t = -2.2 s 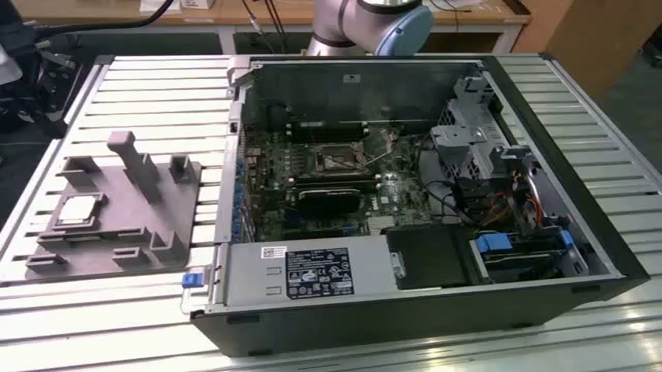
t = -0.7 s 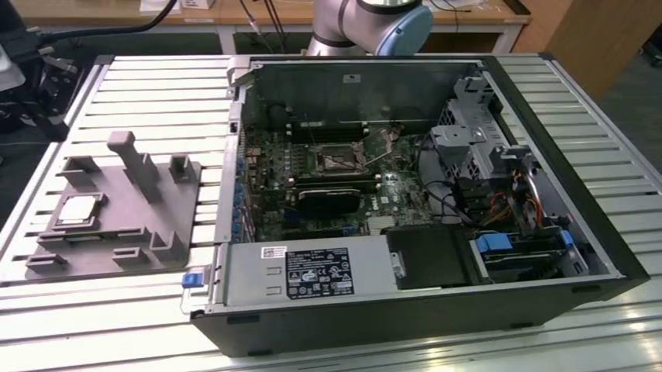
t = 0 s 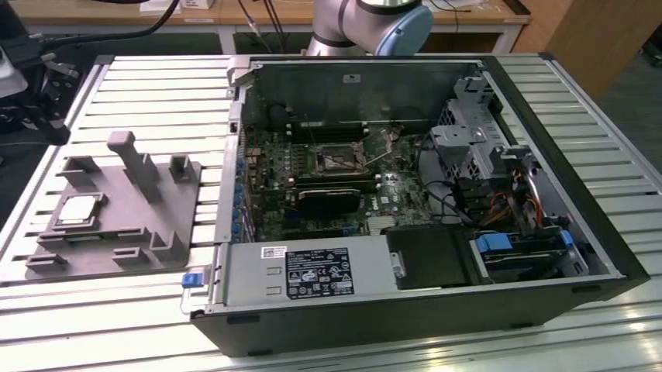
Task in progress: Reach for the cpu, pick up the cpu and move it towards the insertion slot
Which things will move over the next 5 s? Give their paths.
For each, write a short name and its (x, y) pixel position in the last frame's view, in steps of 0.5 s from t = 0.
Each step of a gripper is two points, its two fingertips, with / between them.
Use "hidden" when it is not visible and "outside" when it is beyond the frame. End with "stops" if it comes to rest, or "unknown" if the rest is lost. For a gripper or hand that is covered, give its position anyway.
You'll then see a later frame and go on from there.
gripper: (72, 140)/(71, 140) (73, 144)/(72, 144) (74, 148)/(73, 148) (75, 152)/(74, 152) (74, 156)/(74, 156) (73, 161)/(73, 161) (70, 167)/(70, 167) (68, 172)/(68, 172) (68, 176)/(67, 176) (67, 181)/(67, 181) (69, 185)/(69, 185)

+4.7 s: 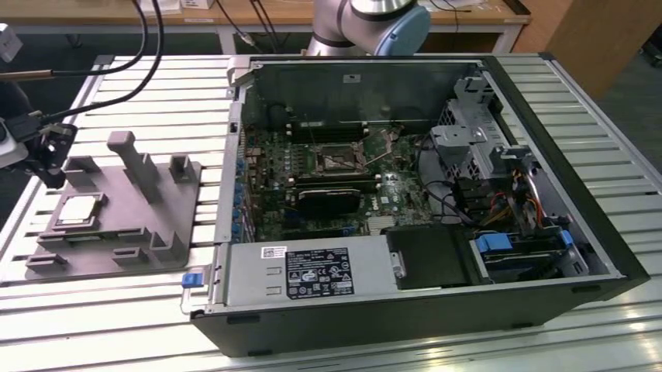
gripper: (68, 182)/(67, 183) (70, 187)/(70, 187) (74, 191)/(73, 191) (77, 194)/(76, 194) (78, 198)/(78, 198) (80, 200)/(79, 200) (79, 203)/(79, 203) (81, 205)/(80, 205) stops

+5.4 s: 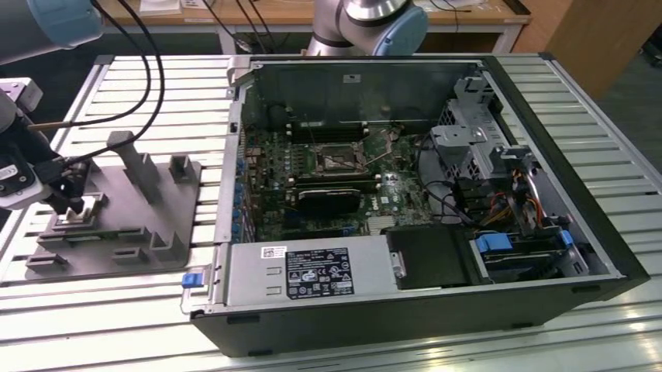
gripper: (85, 208)/(76, 209) (92, 207)/(68, 209) (97, 206)/(61, 209) (100, 207)/(62, 211) (102, 209)/(65, 213) (103, 210)/(66, 214) (105, 211)/(67, 214) stops

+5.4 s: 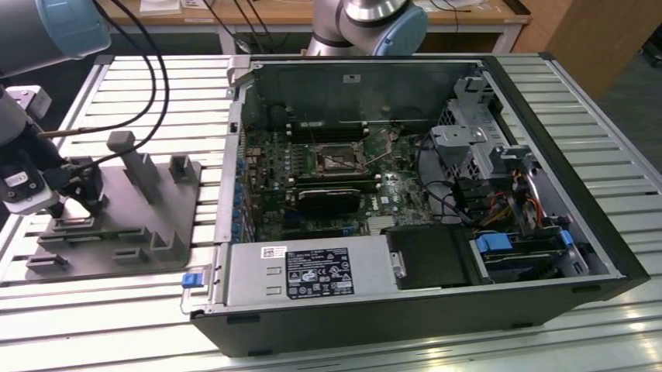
square silver CPU: (77, 208) (73, 204) (70, 201) (66, 197) (62, 193) (58, 189) (53, 185) (48, 179) (42, 173) (35, 166) (28, 158)
gripper: (101, 210)/(71, 213) (98, 207)/(67, 209) (95, 203)/(64, 206) (92, 199)/(60, 202) (88, 195)/(56, 198) (85, 191)/(52, 194) (81, 186)/(47, 189) (76, 181)/(42, 184) (71, 175)/(36, 178) (66, 168)/(29, 171) (59, 161)/(22, 164)

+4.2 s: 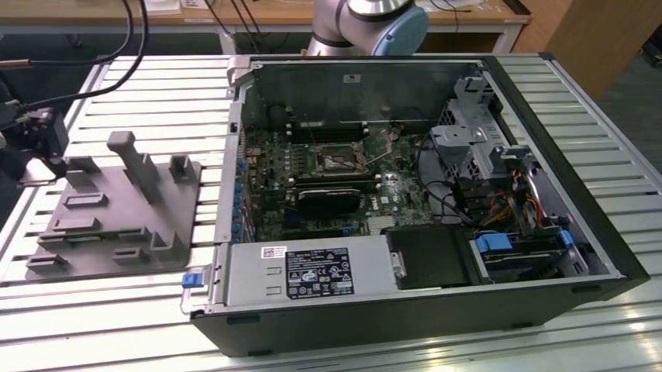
square silver CPU: (39, 170) (33, 163) (26, 155) (18, 147) (10, 138) (4, 130) (0, 122) (0, 118) (0, 114) stops
gripper: (69, 172)/(33, 175) (63, 166)/(26, 168) (56, 158)/(19, 161) (49, 150)/(11, 152) (42, 142)/(2, 144) (35, 133)/outside (28, 125)/outside (22, 118)/outside (21, 117)/outside (25, 116)/outside (36, 116)/outside

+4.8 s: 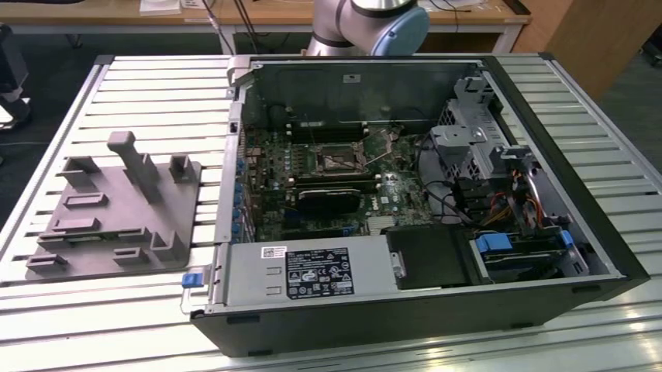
square silver CPU: (0, 114) (10, 113) (21, 112) (34, 112) (47, 111) (60, 111) (73, 110) (87, 109) (100, 109) (113, 108) (126, 107)
gripper: (31, 116)/outside (43, 116)/(0, 118) (56, 115)/(14, 118) (70, 115)/(27, 117) (83, 115)/(41, 116) (96, 114)/(54, 116) (109, 114)/(67, 116) (121, 114)/(81, 115) (134, 113)/(94, 115) (147, 113)/(107, 114) (160, 112)/(120, 114)

